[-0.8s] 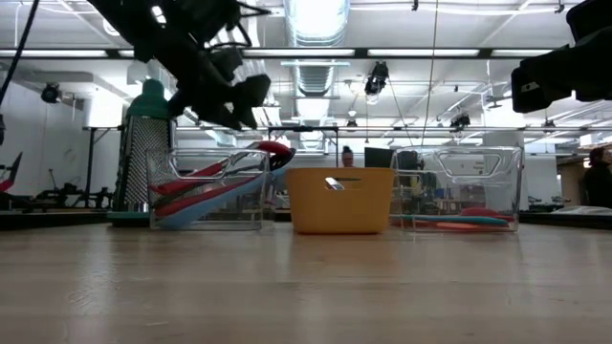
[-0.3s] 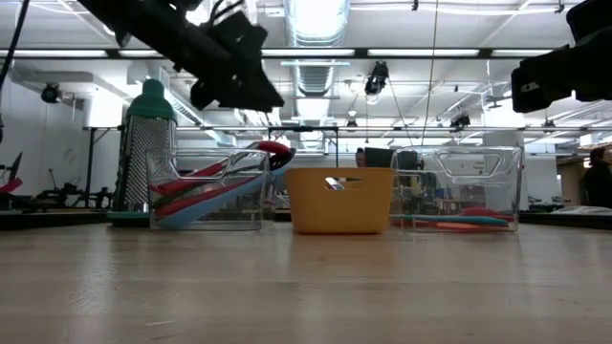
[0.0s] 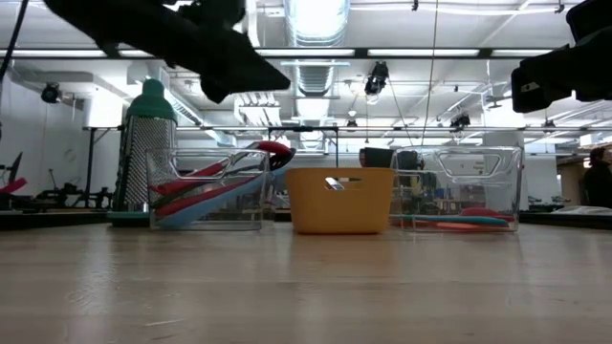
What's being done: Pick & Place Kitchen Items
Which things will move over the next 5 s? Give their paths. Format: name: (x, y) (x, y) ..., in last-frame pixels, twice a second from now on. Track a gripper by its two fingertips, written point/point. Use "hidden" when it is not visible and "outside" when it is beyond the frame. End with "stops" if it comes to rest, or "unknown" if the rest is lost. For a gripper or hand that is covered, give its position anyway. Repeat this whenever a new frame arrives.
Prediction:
robot's left gripper: (284, 78)/(284, 77) (224, 53)/(224, 53) (181, 38)/(180, 37) (159, 51)/(158, 50) (142, 62)/(142, 62) (142, 79)/(141, 79) stops

